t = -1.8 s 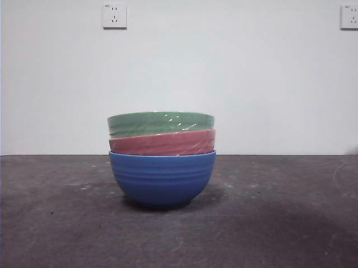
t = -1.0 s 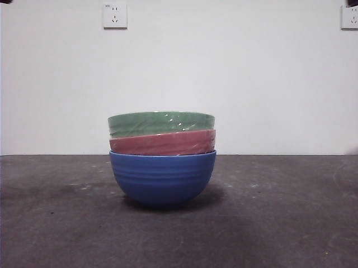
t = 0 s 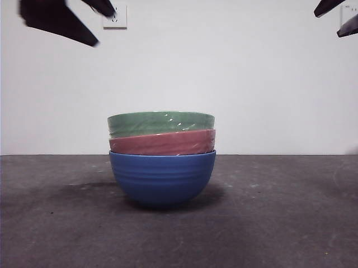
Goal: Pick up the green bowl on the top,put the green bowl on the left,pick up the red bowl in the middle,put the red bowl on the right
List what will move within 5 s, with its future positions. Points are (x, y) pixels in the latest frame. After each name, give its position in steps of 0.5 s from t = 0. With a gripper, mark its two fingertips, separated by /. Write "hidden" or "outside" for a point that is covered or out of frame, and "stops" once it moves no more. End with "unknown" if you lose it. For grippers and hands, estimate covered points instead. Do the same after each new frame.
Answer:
green bowl: (161, 141) (161, 141) (156, 141) (145, 113) (94, 41) (33, 142) (27, 187) stops
red bowl: (163, 160) (163, 160) (159, 159) (154, 158) (157, 160) stops
blue bowl: (162, 177) (162, 177) (158, 176) (154, 175) (157, 176) stops
left gripper: (96, 44)/(114, 15) (127, 90)/(137, 80) (147, 122)/(151, 124) (146, 94)/(149, 97) outside (42, 153)/(48, 156) (50, 167)/(58, 170) (54, 93)/(92, 83) outside outside outside
right gripper: (317, 15)/(338, 35) (317, 16)/(339, 36) (318, 18)/(340, 38) (319, 20)/(341, 40) (319, 20)/(341, 40) (319, 21)/(341, 40) (318, 20)/(341, 40) (253, 8)/(271, 29) (155, 58)/(173, 69) (142, 107)/(156, 110) (133, 146)/(141, 143)

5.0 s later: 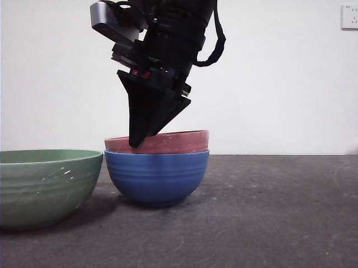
red bowl: (157, 160) (169, 150) (257, 34) (270, 121) (279, 187) (277, 190) stops
blue bowl: (157, 176) (165, 171) (157, 176) stops
right gripper: (134, 146)/(140, 143) (141, 129)/(147, 125) (224, 12)/(230, 9) (229, 96)/(234, 92) (224, 144)/(236, 142) (249, 61)/(276, 62) (323, 11)/(344, 18) (346, 30)/(357, 45) (348, 36)/(357, 53) (349, 38)/(357, 54) (349, 39)/(357, 56)

